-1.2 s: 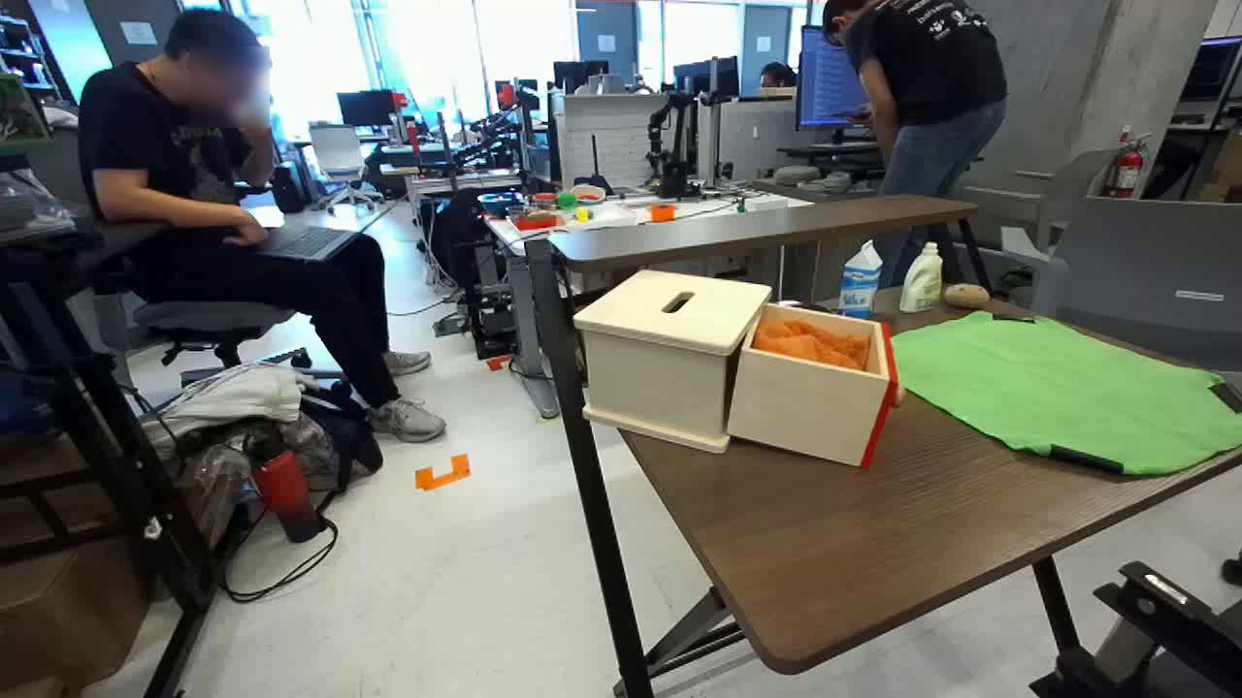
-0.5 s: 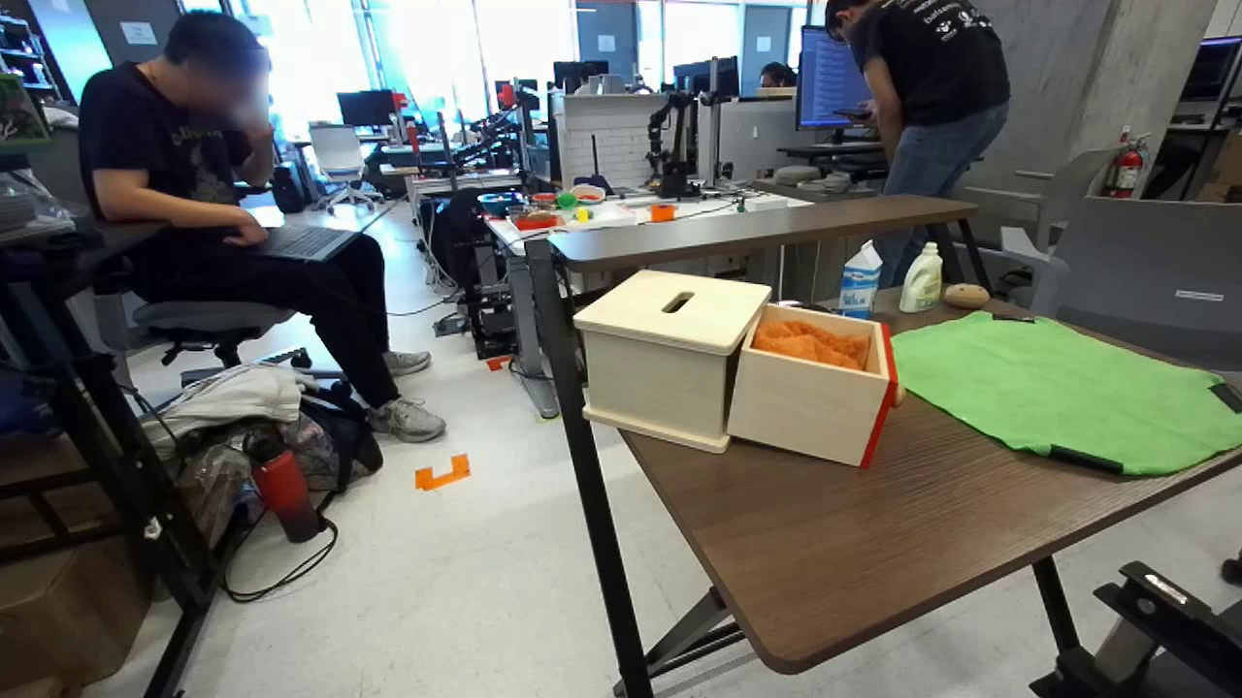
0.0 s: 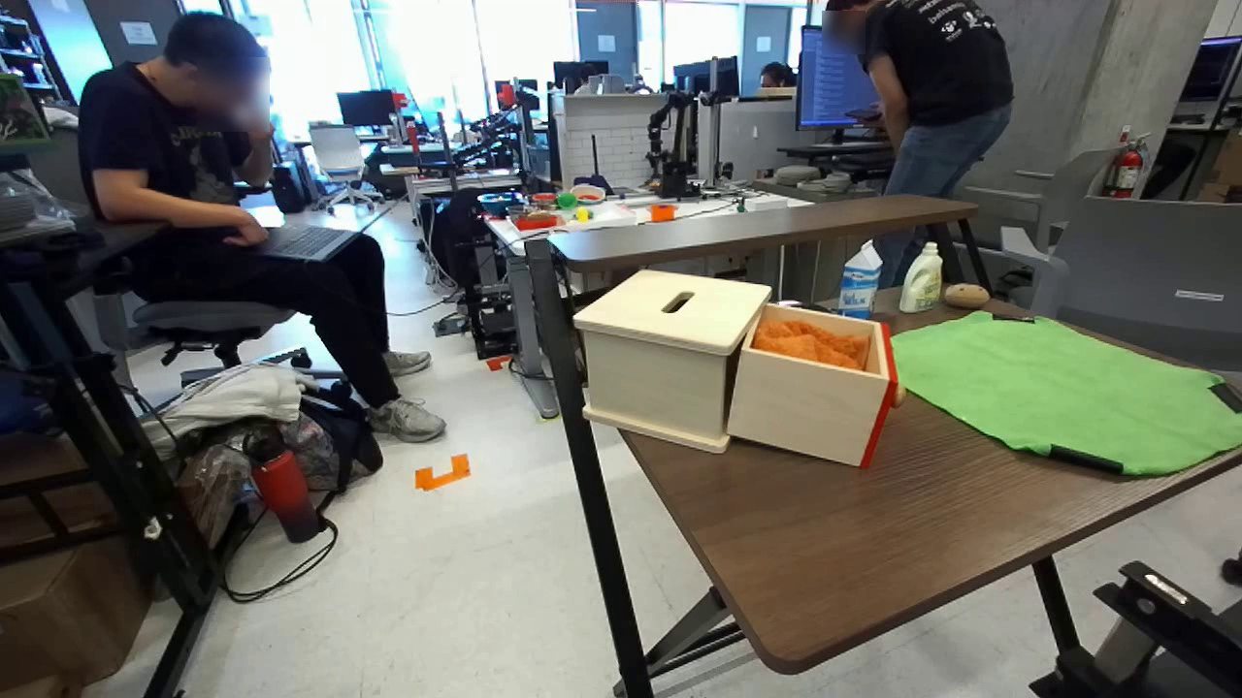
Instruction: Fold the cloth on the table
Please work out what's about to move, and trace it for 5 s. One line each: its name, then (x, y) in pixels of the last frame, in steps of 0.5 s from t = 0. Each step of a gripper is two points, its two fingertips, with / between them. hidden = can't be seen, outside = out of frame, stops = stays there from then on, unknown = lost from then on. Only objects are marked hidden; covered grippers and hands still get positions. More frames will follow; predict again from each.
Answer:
gripper: outside outside outside outside outside outside/(1236, 371) (1191, 375)/(1194, 428) (1131, 406)/(1136, 462) (1082, 427)/(1089, 481) (1057, 446)/(1059, 468) (1051, 452)/(1051, 454)

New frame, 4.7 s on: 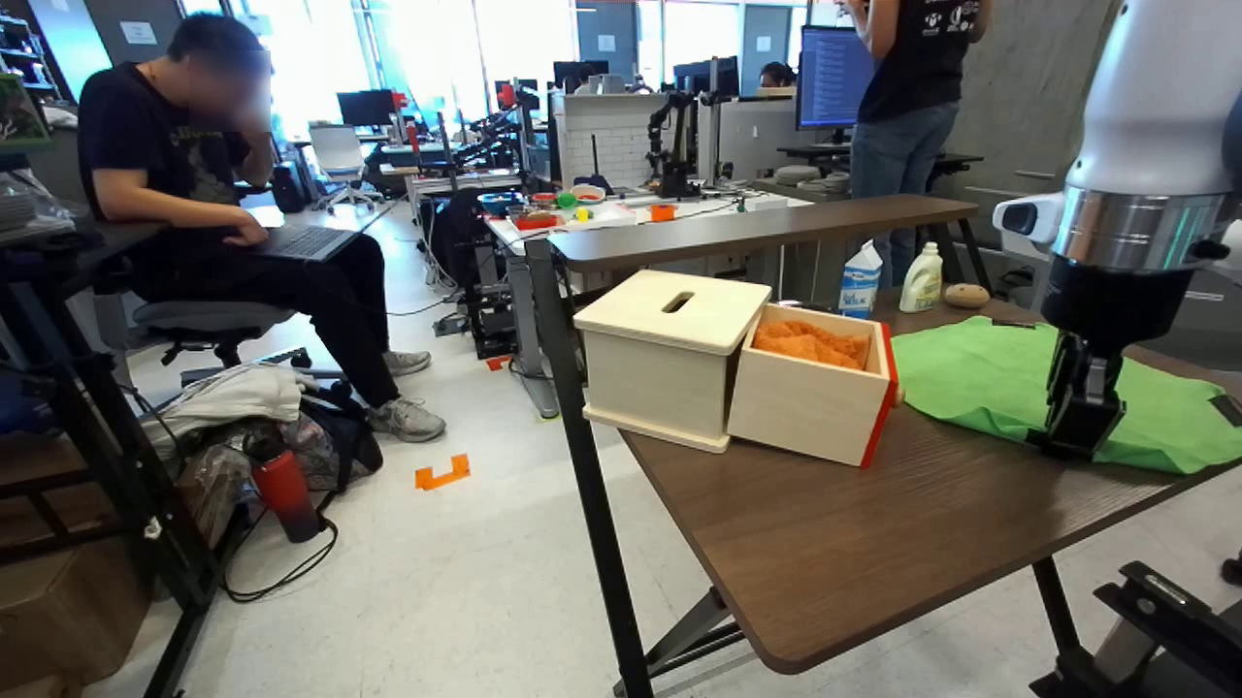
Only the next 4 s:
green cloth: (1067, 392) (1067, 393) (1065, 390) (1056, 358) (1042, 328) (1041, 333) (1041, 339) (1048, 350) (1050, 361)
gripper: (1052, 449)/(1053, 459) (1052, 454)/(1052, 457) (1047, 422)/(1047, 425) (1041, 316)/(1041, 318) (1035, 263)/(1034, 265) (1043, 272)/(1041, 273) (1047, 293)/(1045, 294) (1050, 307)/(1043, 313) (1075, 291)/(1048, 311)

